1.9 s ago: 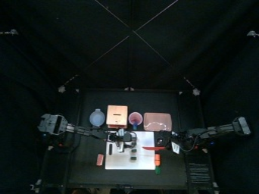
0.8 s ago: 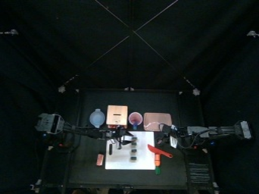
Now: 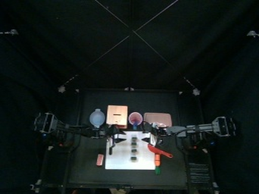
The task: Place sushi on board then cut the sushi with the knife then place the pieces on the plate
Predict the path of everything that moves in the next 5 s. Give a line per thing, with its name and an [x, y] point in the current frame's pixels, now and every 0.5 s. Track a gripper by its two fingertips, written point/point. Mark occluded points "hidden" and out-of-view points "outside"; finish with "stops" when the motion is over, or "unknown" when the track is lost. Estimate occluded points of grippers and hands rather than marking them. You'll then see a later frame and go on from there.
dark green sushi piece: [134, 139] [134, 139] [134, 139] [134, 139] [138, 136] [146, 122] [150, 122] stops
right gripper: [141, 139]/[142, 130] [135, 140]/[136, 132] [133, 141]/[134, 134] [133, 140]/[133, 136] [137, 138]/[138, 134] [144, 124]/[146, 120] [148, 124]/[150, 119] [142, 134]/[143, 128] [136, 143]/[136, 135] [133, 146]/[133, 139] [133, 147]/[133, 142]

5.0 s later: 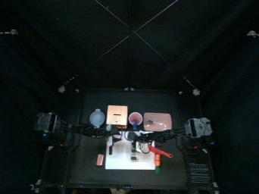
dark green sushi piece: [134, 144] [143, 135] [152, 127] [156, 124] stops
right gripper: [133, 147]/[133, 142] [142, 137]/[143, 133] [150, 129]/[152, 125] [152, 128]/[154, 124] [145, 136]/[146, 129] [139, 148]/[139, 141] [135, 152]/[134, 145] [133, 154]/[132, 147] [133, 156]/[132, 148] [133, 157]/[131, 148] [133, 155]/[132, 146]

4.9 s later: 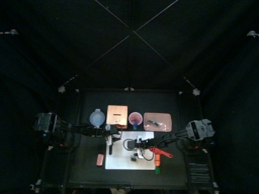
dark green sushi piece: [134, 149] [134, 148] [134, 147] [134, 147] [142, 142] [151, 135] [161, 124] [162, 126] stops
right gripper: [133, 155]/[132, 147] [133, 153]/[132, 146] [133, 151]/[132, 145] [133, 149]/[133, 145] [141, 145]/[140, 140] [149, 136]/[150, 132] [159, 126]/[161, 122] [158, 127]/[161, 121] [142, 149]/[142, 143] [134, 160]/[133, 153] [133, 162]/[132, 158]

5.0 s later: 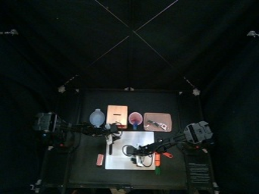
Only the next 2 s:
dark green sushi piece: [134, 160] [138, 151] [148, 136] [159, 121] [160, 121]
right gripper: [133, 162]/[132, 158] [137, 153]/[137, 149] [147, 138]/[148, 134] [157, 123]/[160, 119] [158, 123]/[161, 117]

